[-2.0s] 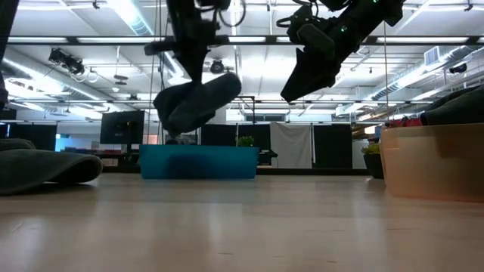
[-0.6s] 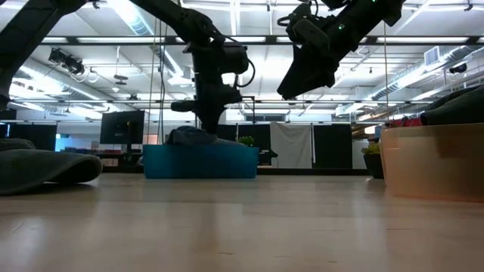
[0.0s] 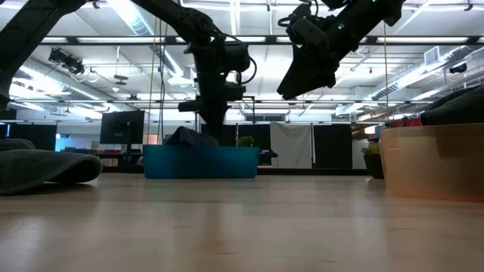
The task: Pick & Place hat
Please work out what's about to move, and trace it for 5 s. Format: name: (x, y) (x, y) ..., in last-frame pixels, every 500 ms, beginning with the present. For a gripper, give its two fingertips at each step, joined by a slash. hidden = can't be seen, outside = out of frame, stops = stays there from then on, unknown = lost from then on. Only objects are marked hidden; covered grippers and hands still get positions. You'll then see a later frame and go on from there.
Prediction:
dark gray baseball cap: (38, 168) (38, 168) (38, 168) (38, 168) (38, 168) (40, 168) (46, 166) (147, 120) (216, 89) (225, 90) (233, 91)
robot's left gripper: (217, 133)/(216, 134) (216, 132)/(210, 134) (186, 61)/(181, 60) (114, 19)/(104, 11) (0, 110)/outside (36, 147)/(14, 147) (12, 146)/(11, 146) (151, 102)/(150, 102) (212, 77)/(212, 76) (207, 92)/(207, 92) (229, 69)/(230, 69)
robot's right gripper: (280, 92)/(284, 97) (280, 92)/(284, 97) (286, 98)/(289, 101) (288, 100)/(292, 103) (288, 100)/(292, 103) (288, 100)/(291, 103) (288, 100)/(291, 103) (264, 67)/(267, 74) (259, 43)/(262, 45) (277, 71)/(284, 75) (248, 65)/(258, 67)

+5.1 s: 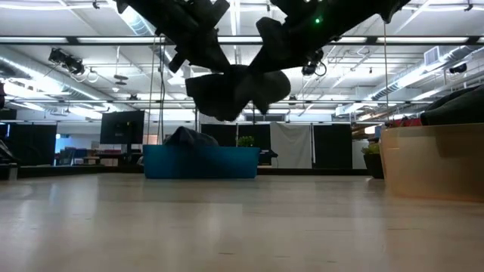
dark gray baseball cap: (235, 91) (236, 88) (237, 86) (269, 79) (331, 64) (393, 48) (440, 56) (453, 73) (441, 100) (433, 104) (432, 104)
robot's left gripper: (230, 68)/(230, 68) (232, 63)/(233, 63) (230, 68)/(232, 67) (226, 72)/(231, 70) (227, 72)/(231, 70) (222, 78)/(226, 77) (212, 94)/(217, 94) (211, 97)/(215, 97) stops
robot's right gripper: (250, 69)/(262, 69) (260, 83)/(267, 82) (262, 82)/(262, 82) (293, 75)/(293, 75) (354, 35)/(354, 35) (439, 32)/(439, 32) outside outside outside outside outside

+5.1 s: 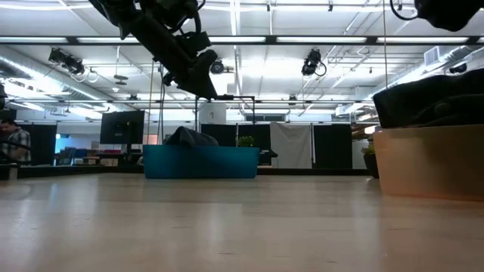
dark gray baseball cap: (432, 104) (432, 104) (432, 104) (433, 104) (436, 108) (440, 112) (445, 112) (451, 113) (457, 123) (456, 111) (456, 102)
orange plastic bin: (431, 162) (431, 162) (431, 162) (431, 162) (431, 162) (430, 162) (428, 162) (425, 162) (421, 162) stops
robot's right gripper: outside outside (430, 63)/(426, 70) (432, 76)/(421, 86) (451, 102)/(449, 105) (457, 93)/(458, 93) outside outside outside (474, 94)/(482, 93) outside

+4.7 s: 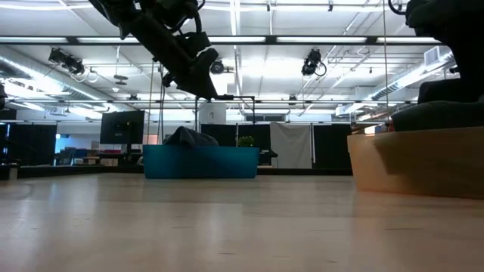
dark gray baseball cap: (455, 104) (456, 102) (460, 106) (460, 119) (457, 111) stops
robot's left gripper: (210, 97)/(216, 96) (210, 97)/(216, 96) (210, 97)/(216, 96) (210, 97)/(216, 96) (210, 97)/(216, 96) (205, 66)/(209, 64) (148, 24)/(150, 19) (126, 36)/(128, 31) (130, 48)/(130, 43) (132, 51)/(130, 46) (134, 67)/(133, 62)
robot's right gripper: (471, 90)/outside outside outside outside outside (390, 19)/(389, 20) outside outside (393, 11)/(393, 12) (385, 40)/(385, 40) (378, 49)/(378, 49)

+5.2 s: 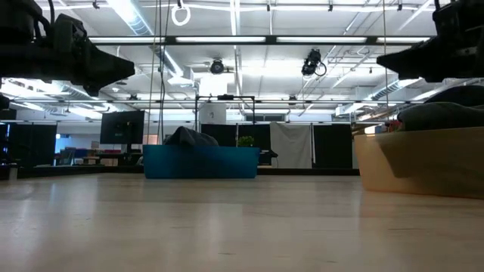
robot's right gripper: (378, 59)/(378, 59) (381, 78)/(380, 78) stops

